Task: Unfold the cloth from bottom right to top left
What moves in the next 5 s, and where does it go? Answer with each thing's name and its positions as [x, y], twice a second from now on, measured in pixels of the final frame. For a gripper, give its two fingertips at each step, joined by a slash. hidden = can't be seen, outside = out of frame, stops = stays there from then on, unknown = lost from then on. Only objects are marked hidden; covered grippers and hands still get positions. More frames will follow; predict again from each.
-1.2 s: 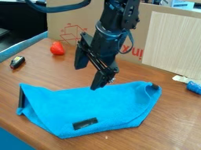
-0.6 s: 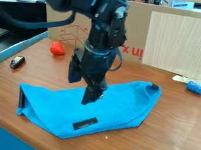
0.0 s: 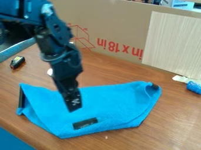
blue cloth: [87, 107] [87, 107] [87, 107] [87, 107] [87, 107] [87, 107] [84, 101] [82, 100] [80, 98] [77, 94] [74, 92]
black robot gripper: [64, 91]/[73, 111] [69, 105]/[76, 123] [74, 115]/[81, 134] [75, 122]/[80, 137] [74, 125]/[77, 131] [70, 115]/[72, 118] [52, 75]/[54, 78] [53, 68]/[55, 70] [57, 61]/[59, 63] [58, 53]/[60, 54] [59, 51]/[61, 53]

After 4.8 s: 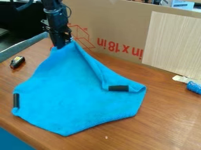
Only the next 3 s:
black robot gripper: [58, 48]/[61, 49] [59, 55]/[61, 56] [60, 55]/[62, 56] [61, 53]/[63, 54] [61, 55]/[63, 57] [50, 43]/[60, 50] [44, 35]/[58, 47]

